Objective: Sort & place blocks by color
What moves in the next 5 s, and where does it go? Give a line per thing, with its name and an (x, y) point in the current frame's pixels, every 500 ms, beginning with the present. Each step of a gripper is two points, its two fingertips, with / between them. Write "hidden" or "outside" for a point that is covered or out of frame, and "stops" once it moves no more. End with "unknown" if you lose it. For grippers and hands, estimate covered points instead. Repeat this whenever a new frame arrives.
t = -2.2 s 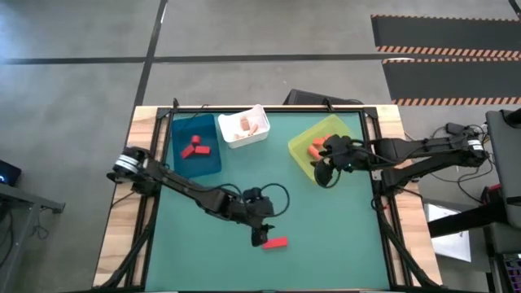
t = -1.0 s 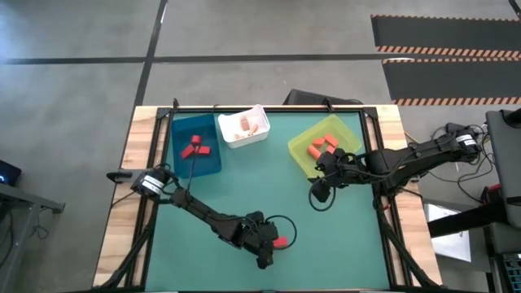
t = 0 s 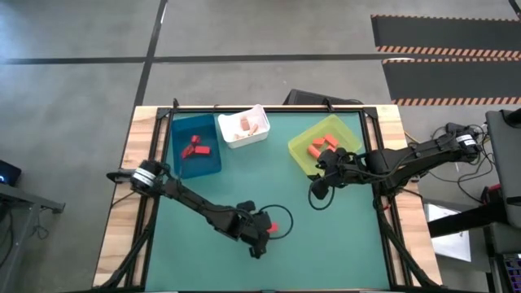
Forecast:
long red block: (265, 227) (234, 197) (202, 166) (195, 161) stops
robot's left gripper: (264, 228)/(265, 234) (239, 192)/(242, 197) (195, 157)/(201, 159) (191, 159)/(198, 160) (191, 160)/(198, 161) (192, 160)/(201, 162) (219, 171)/(223, 179) (206, 179)/(206, 179) (199, 180)/(199, 181) (191, 177)/(191, 177) (193, 177)/(193, 177)
robot's right gripper: (308, 177)/(315, 167) (308, 173)/(316, 165) (308, 171)/(316, 164) (308, 170)/(316, 163) (308, 170)/(316, 163) (308, 170)/(316, 163) (295, 164)/(300, 154) (297, 149)/(300, 141) (313, 143)/(314, 140) (318, 155)/(318, 151) (326, 158)/(327, 154)

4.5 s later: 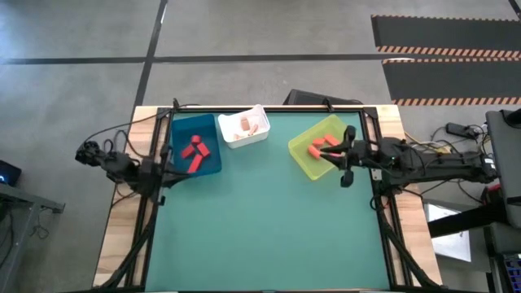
robot's left gripper: (191, 177)/(191, 177) (193, 177)/(193, 177) (200, 195)/(200, 195) stops
robot's right gripper: (318, 155)/(318, 151) (326, 158)/(327, 154) (335, 158)/(336, 153) (337, 157)/(338, 152) (329, 162)/(329, 158) stops

